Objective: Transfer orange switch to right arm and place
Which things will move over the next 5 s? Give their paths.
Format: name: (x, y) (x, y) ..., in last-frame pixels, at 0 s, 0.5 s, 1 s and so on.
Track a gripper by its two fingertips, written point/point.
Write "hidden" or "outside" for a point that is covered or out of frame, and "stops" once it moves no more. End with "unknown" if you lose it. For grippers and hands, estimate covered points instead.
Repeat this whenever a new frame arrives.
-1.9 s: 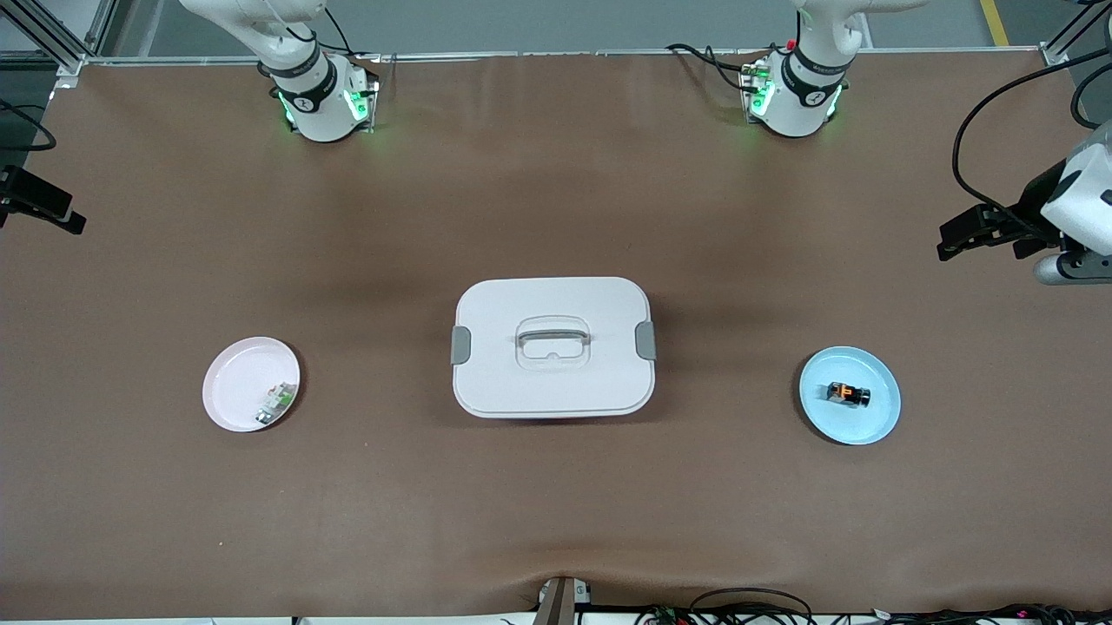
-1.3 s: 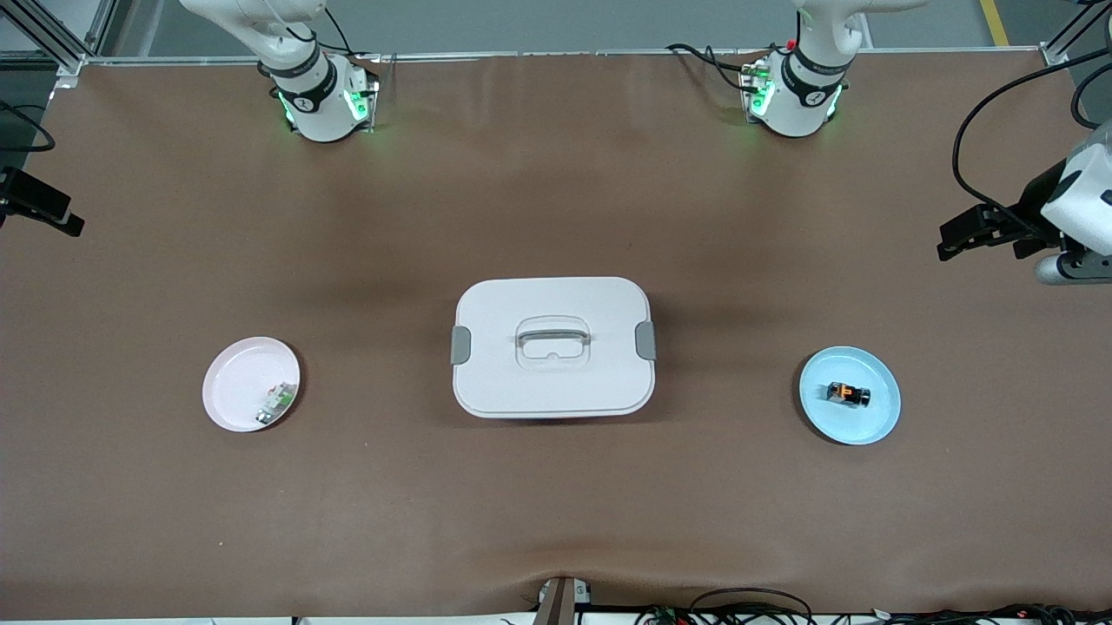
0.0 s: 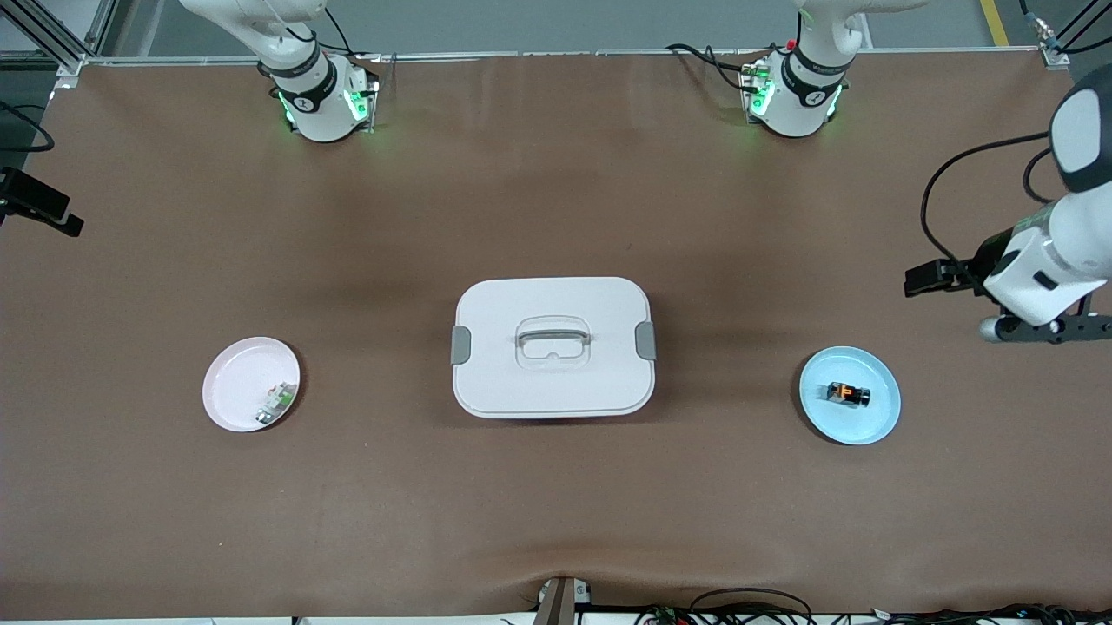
robot's left gripper: (909, 291)/(973, 289) (889, 331)/(949, 334) (869, 365)/(927, 372) (856, 383)/(911, 391) (840, 392)/(893, 401) (831, 396)/(882, 407) (825, 392)/(874, 403) (822, 388)/(870, 399) (823, 390)/(868, 400) (827, 393)/(863, 400) (845, 396)/(883, 397)

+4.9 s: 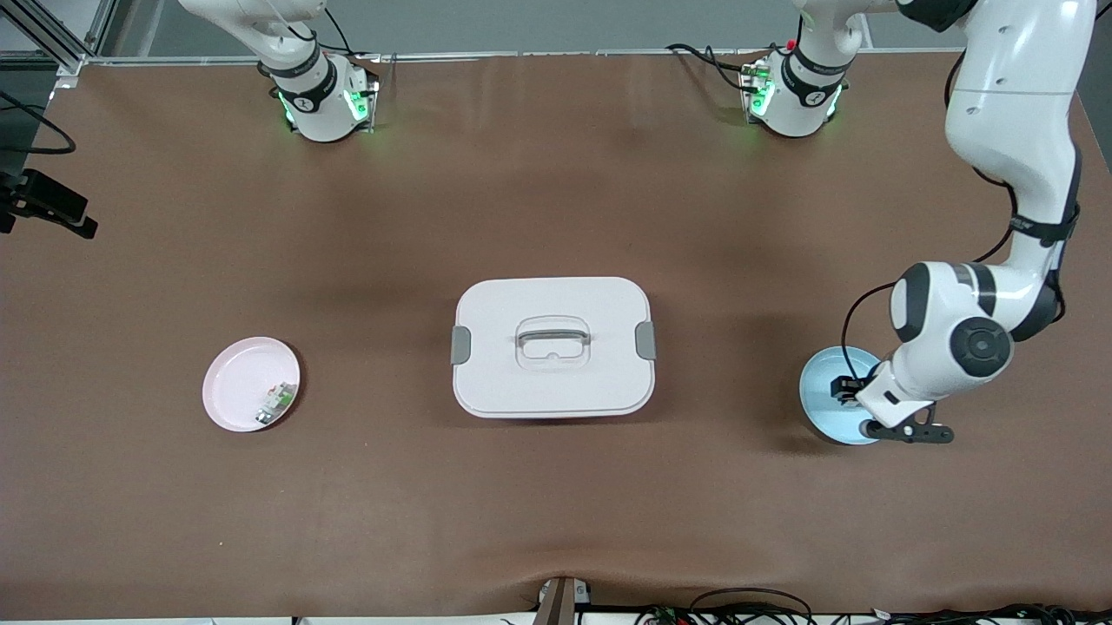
orange and black switch: (851, 392) (879, 375) (857, 342) (791, 305) (688, 283) (585, 274) (505, 259) (462, 246) (447, 241) stops
robot's left gripper: (841, 397)/(878, 400) (867, 381)/(902, 370) (865, 348)/(889, 320) (777, 318)/(793, 279) (678, 297)/(686, 251) (580, 289)/(578, 241) (496, 272)/(495, 227) (440, 255)/(442, 214) stops
robot's right gripper: (15, 226)/(91, 231) (15, 227)/(90, 231) (13, 228)/(87, 231) (11, 229)/(86, 230) (10, 230)/(85, 231) (4, 231)/(74, 233) (35, 244)/(90, 234) (148, 264)/(191, 244) (234, 267)/(263, 250) (292, 253)/(318, 235) (350, 241)/(381, 227)

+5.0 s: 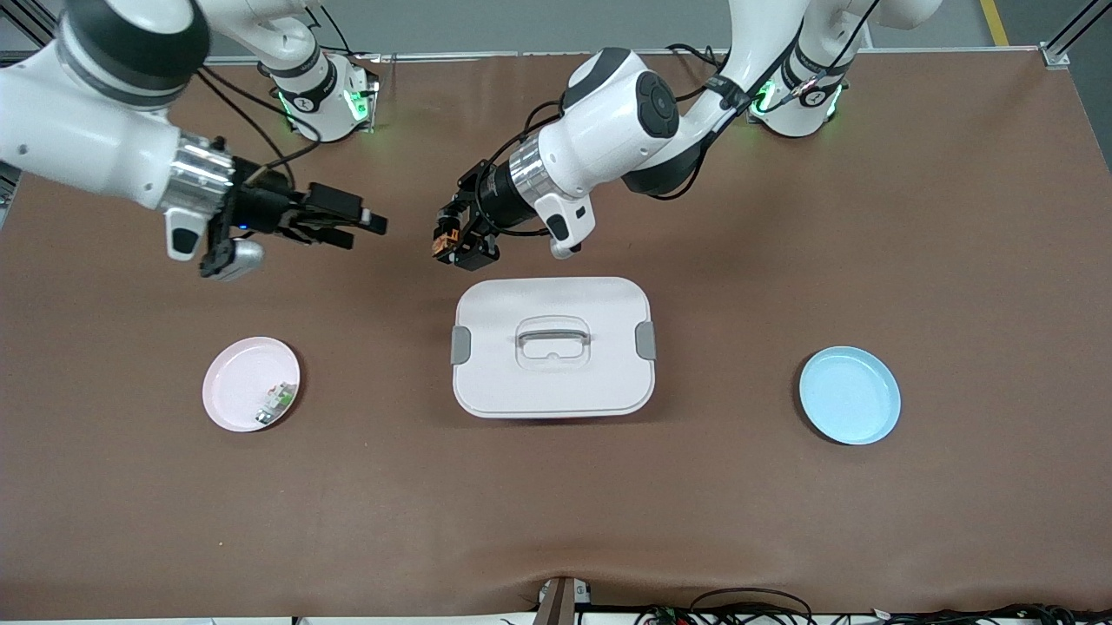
orange and black switch: (447, 241) (447, 243) (447, 243) (447, 243) (447, 243) (446, 244) (440, 245) (405, 256) (337, 283) (265, 321) (237, 363)
robot's left gripper: (441, 258)/(442, 217) (443, 261)/(444, 220) (443, 261)/(444, 220) (443, 261)/(444, 220) (443, 261)/(444, 220) (443, 261)/(444, 220) (444, 266)/(444, 218) (455, 281)/(453, 225) (491, 302)/(488, 247) (569, 312)/(576, 267) (664, 337)/(678, 300)
robot's right gripper: (357, 241)/(389, 227) (400, 243)/(436, 229) (422, 255)/(460, 243) (431, 257)/(469, 246) (448, 254)/(471, 248) (453, 253)/(470, 248) (450, 253)/(467, 248) (414, 259)/(434, 251) (332, 296)/(353, 281) (251, 336)/(268, 315) (228, 376)/(242, 353)

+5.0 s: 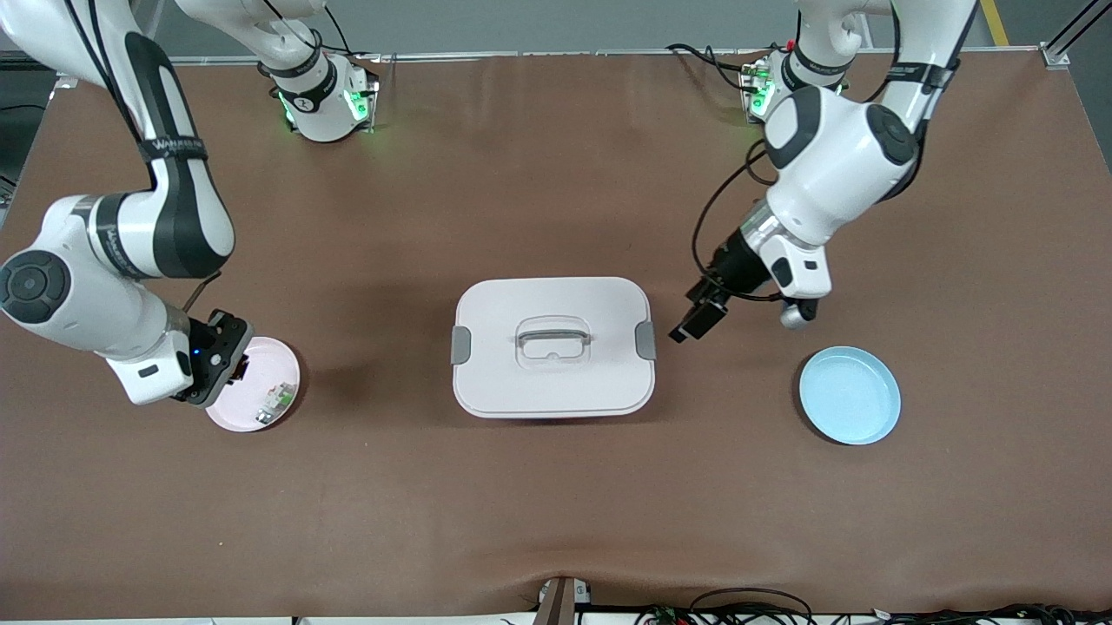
orange and black switch: (235, 366) (221, 385) (227, 389) (235, 388) (249, 386) stops
robot's left gripper: (671, 338)/(686, 301) (777, 338)/(812, 314) (849, 325)/(899, 311) (924, 314)/(980, 301) (942, 302)/(1003, 293) (949, 300)/(1009, 292) (938, 301)/(999, 293) (942, 302)/(1005, 293) (921, 289)/(987, 280) (919, 260)/(986, 254) (938, 244)/(1006, 237)
robot's right gripper: (227, 379)/(240, 357) (211, 402)/(223, 380) (216, 405)/(227, 385) (229, 400)/(240, 381) (249, 398)/(259, 380) (253, 396)/(263, 378) (239, 401)/(258, 368) (231, 395)/(257, 354) (169, 381)/(208, 343) (90, 355)/(145, 333) (65, 310)/(123, 317)

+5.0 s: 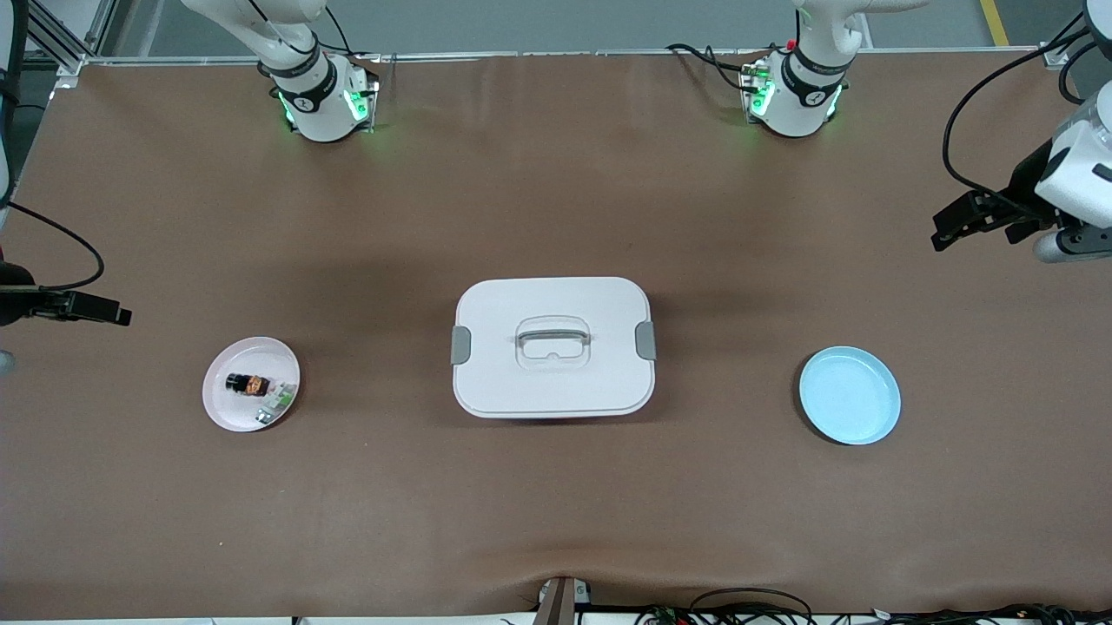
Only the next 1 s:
robot's left gripper: (937, 245)/(1005, 238) (964, 221)/(1037, 214) (951, 233)/(1021, 227)
robot's right gripper: (67, 313)/(125, 318) (24, 286)/(92, 299) (38, 277)/(106, 286)

